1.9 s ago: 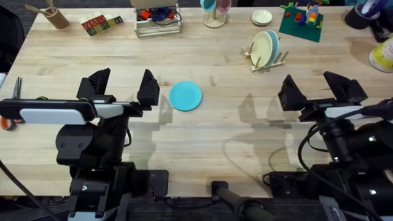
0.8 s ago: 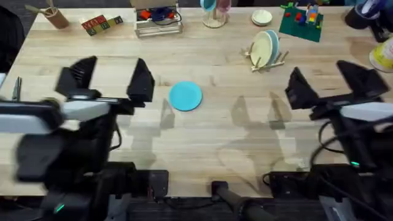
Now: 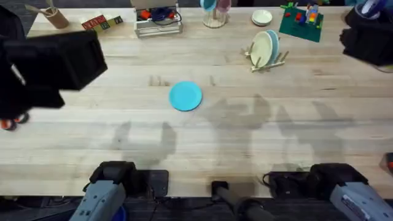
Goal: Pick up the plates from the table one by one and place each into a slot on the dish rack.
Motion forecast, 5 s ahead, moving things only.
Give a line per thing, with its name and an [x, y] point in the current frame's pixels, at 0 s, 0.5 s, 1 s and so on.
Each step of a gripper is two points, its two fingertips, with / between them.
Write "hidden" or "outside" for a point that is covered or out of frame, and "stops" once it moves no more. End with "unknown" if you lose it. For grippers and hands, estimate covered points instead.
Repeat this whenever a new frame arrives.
robot's left gripper: [19, 36]/[90, 38] [81, 52]/[129, 51] [84, 53]/[131, 52] [114, 53]/[114, 53] [134, 50]/[134, 50] [164, 72]/[164, 72] [173, 82]/[173, 82] [178, 85]/[178, 85] [180, 93]/[180, 93] stops
robot's right gripper: [348, 32]/outside [329, 39]/[375, 35] stops

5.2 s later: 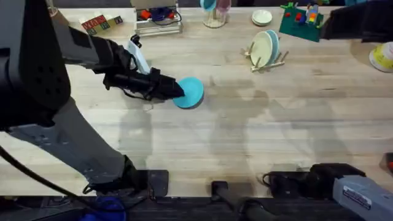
turquoise plate: [188, 93] [188, 92] [188, 92] [188, 92] [188, 92] [188, 92] [188, 92] [188, 92] [191, 93] [196, 94] [201, 95]
robot's left gripper: [182, 93]/[182, 93] [182, 92]/[182, 92] [182, 92]/[182, 92] [182, 92]/[182, 92] [182, 92]/[182, 92] [182, 92]/[182, 92] [182, 92]/[182, 92] [182, 92]/[182, 92] [182, 91]/[182, 91] [181, 92]/[181, 92] [166, 98]/[166, 98]
robot's right gripper: [324, 34]/[365, 38] [275, 41]/[305, 53] [228, 58]/[256, 64] [209, 67]/[236, 71] [197, 78]/[223, 79] [189, 81]/[214, 84] [185, 83]/[208, 87] [185, 86]/[206, 89] [194, 88]/[195, 88] [196, 91]/[196, 91] [209, 92]/[209, 92]

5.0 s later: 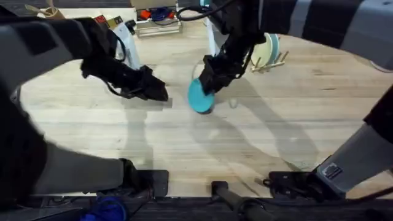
turquoise plate: [201, 95] [231, 74] [262, 53] [296, 40] [321, 27] [318, 19] [298, 18] [304, 20] [306, 23] [304, 25] [302, 27]
robot's left gripper: [166, 98]/[166, 98] [147, 93]/[147, 93] [126, 80]/[126, 80] [111, 64]/[111, 64] [91, 56]/[121, 58] [83, 55]/[129, 59] stops
robot's right gripper: [209, 92]/[209, 92] [239, 71]/[239, 71] [277, 47]/[277, 47] [310, 40]/[310, 40] [335, 24]/[335, 24] [327, 15]/[327, 15] [303, 16]/[304, 16] [315, 19]/[315, 19] [315, 22]/[315, 22] [313, 22]/[313, 22] [312, 25]/[312, 25]

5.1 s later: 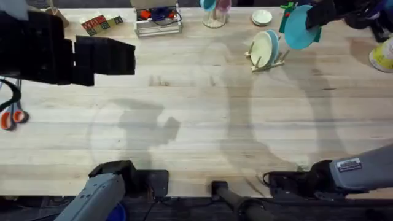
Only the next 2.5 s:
turquoise plate: [302, 27] [298, 28] [291, 34] [284, 42] [281, 44] [282, 44]
robot's right gripper: [311, 26]/[311, 26] [306, 29]/[306, 29] [301, 30]/[301, 30] [292, 39]/[292, 39] [291, 36]/[298, 34] [307, 21]/[340, 15]

